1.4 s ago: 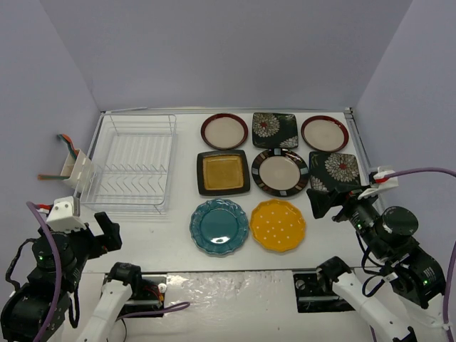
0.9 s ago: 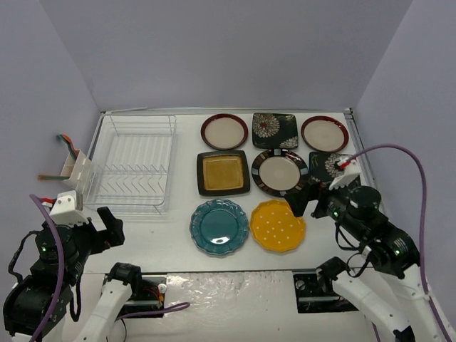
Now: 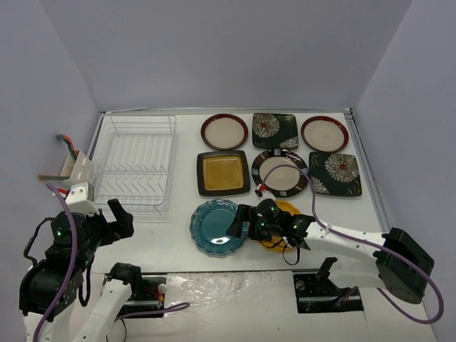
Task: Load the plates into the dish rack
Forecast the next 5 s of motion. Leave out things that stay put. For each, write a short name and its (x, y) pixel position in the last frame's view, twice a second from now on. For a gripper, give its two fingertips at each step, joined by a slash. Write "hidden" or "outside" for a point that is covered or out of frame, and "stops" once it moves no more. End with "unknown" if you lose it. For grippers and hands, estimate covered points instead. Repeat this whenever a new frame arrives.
teal scalloped plate: (219, 227) (216, 226) (213, 226) (210, 226) (217, 225) (224, 223) (226, 220) (221, 204) (215, 191) (213, 180) (213, 184)
robot's left gripper: (100, 221)/(132, 213) (107, 213)/(138, 206) (116, 218)/(146, 212) (126, 226)/(153, 220) (135, 221)/(160, 215) (149, 214)/(170, 206) (160, 214)/(178, 204) (174, 211)/(192, 201) (182, 196)/(198, 186) (192, 185)/(202, 179) (197, 181)/(199, 179)
robot's right gripper: (228, 231)/(249, 234) (225, 227)/(246, 233) (222, 220)/(240, 226) (233, 225)/(236, 225) (238, 222)/(240, 222) (247, 216)/(248, 216) (246, 210)/(248, 210) (244, 197)/(246, 198) (240, 180)/(241, 181) (239, 171)/(240, 172) (241, 172)/(242, 172)

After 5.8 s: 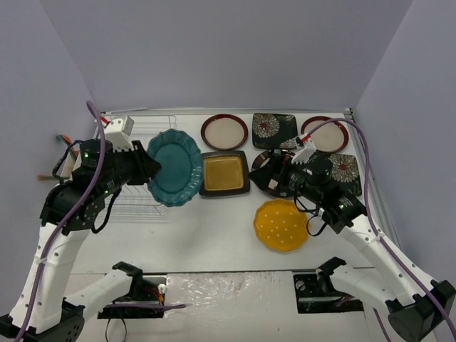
teal scalloped plate: (175, 167) (108, 155) (91, 154) (91, 153) (93, 154) (97, 162) (100, 170) (97, 169) stops
yellow polka-dot plate: (281, 224) (281, 224) (281, 224) (281, 224) (281, 224) (281, 224) (281, 224) (281, 224) (281, 224) (276, 224) (258, 222)
robot's left gripper: (155, 164)/(160, 164) (94, 147)/(99, 148) (73, 148)/(78, 149) (79, 150)/(84, 151) (74, 145)/(79, 146) (82, 156)/(87, 157) (86, 163)/(90, 164) (69, 155)/(93, 156) (61, 151)/(92, 143) (114, 161)/(142, 153) (137, 175)/(162, 168)
robot's right gripper: (249, 173)/(269, 173) (252, 181)/(274, 178) (249, 183)/(272, 177) (249, 184)/(271, 177) (249, 184)/(271, 177) (249, 184)/(271, 177) (249, 184)/(271, 177) (250, 183)/(272, 177) (277, 181)/(303, 187) (290, 214)/(314, 227) (262, 218)/(281, 225)

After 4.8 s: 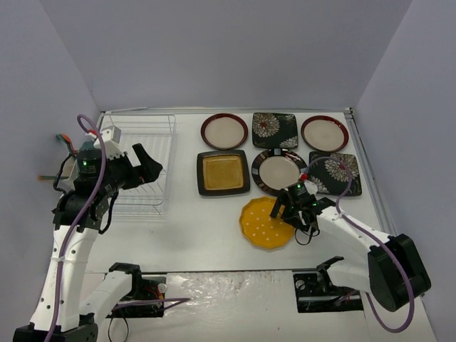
yellow polka-dot plate: (267, 222) (239, 221) (235, 220) (237, 223) (239, 219) (237, 217) (237, 213) (232, 216) (222, 214) (190, 171) (116, 151)
robot's left gripper: (134, 172)/(160, 165) (159, 194)/(181, 187) (190, 211)/(214, 206) (189, 229)/(213, 221) (196, 235)/(218, 223) (208, 232)/(226, 219) (220, 225)/(224, 220) (216, 222)/(218, 219) (204, 216)/(208, 214) (168, 162)/(174, 162) (91, 138)/(98, 139)
robot's right gripper: (272, 216)/(293, 225) (251, 219)/(264, 223) (257, 220)/(261, 222) (260, 225)/(262, 226) (261, 223)/(263, 225) (256, 221)/(258, 223) (257, 223)/(258, 225) (249, 214)/(262, 230) (255, 192)/(275, 204) (267, 174)/(292, 179) (261, 177)/(286, 178)

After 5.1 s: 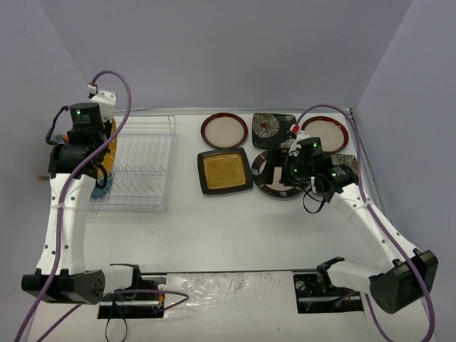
yellow polka-dot plate: (106, 149) (103, 150) (104, 150) (102, 153) (105, 162) (107, 171) (105, 171) stops
robot's left gripper: (89, 137)/(96, 138) (88, 144)/(93, 146) (87, 143)/(93, 144) (83, 144)/(88, 146) (90, 156)/(96, 158) (91, 161)/(98, 163) (74, 155)/(103, 156) (96, 157)/(126, 150) (137, 175)/(164, 174) (142, 176)/(170, 177) (143, 177)/(170, 177)
robot's right gripper: (260, 177)/(285, 178) (255, 179)/(279, 179) (255, 180)/(278, 180) (254, 181)/(277, 180) (254, 182)/(277, 182) (255, 184)/(277, 184) (261, 182)/(284, 187) (303, 179)/(318, 197) (322, 187)/(329, 208) (329, 182)/(332, 197) (335, 193)/(335, 195)

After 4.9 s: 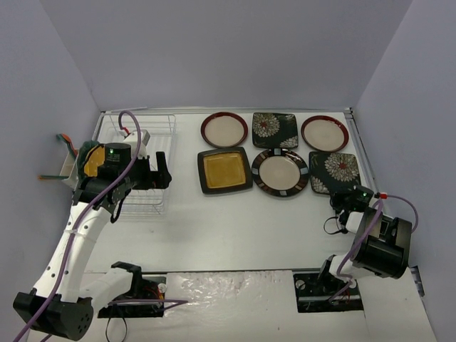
dark square floral plate: (335, 174) (339, 181) (339, 155) (290, 138) (253, 143) (238, 154) (237, 157) (217, 168) (151, 154) (104, 158) (105, 160)
robot's left gripper: (143, 177)/(170, 177) (147, 179)/(174, 177) (154, 180)/(179, 175) (167, 166)/(189, 159) (205, 152)/(224, 145) (214, 152)/(228, 146) (218, 155)/(220, 155) (203, 167)/(205, 166) (121, 144)/(124, 144) (88, 145)/(92, 146) (92, 148)/(95, 149)
robot's right gripper: (333, 192)/(333, 195) (343, 197)/(343, 199) (345, 171)/(346, 174) (317, 145)/(318, 147) (273, 152)/(274, 154) (260, 162)/(261, 163) (261, 166)/(262, 167) (256, 168)/(267, 174) (260, 165)/(274, 169) (259, 166)/(273, 171) (257, 168)/(271, 173)

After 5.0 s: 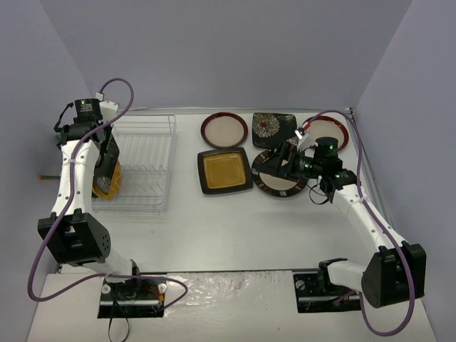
dark square floral plate: (105, 160) (113, 168) stops
round plate with dark striped rim: (280, 172) (280, 172) (280, 172) (280, 172) (280, 172) (280, 172) (279, 171) (280, 175) (288, 171) (262, 152) (242, 152)
robot's left gripper: (92, 148)/(95, 149) (101, 158)/(104, 159) (96, 156)/(105, 158) (87, 148)/(111, 149) (98, 151)/(127, 143) (122, 163)/(147, 155) (126, 163)/(150, 156) (133, 167)/(158, 160) (166, 168)/(189, 162) (199, 163)/(221, 157) (209, 154)/(228, 146)
robot's right gripper: (257, 168)/(271, 173) (257, 169)/(271, 173) (261, 166)/(276, 171) (277, 166)/(296, 175) (290, 177)/(308, 191) (292, 182)/(304, 196) (291, 176)/(297, 186) (298, 186)/(299, 187) (306, 179)/(307, 180) (286, 159)/(287, 160) (267, 156)/(268, 157)

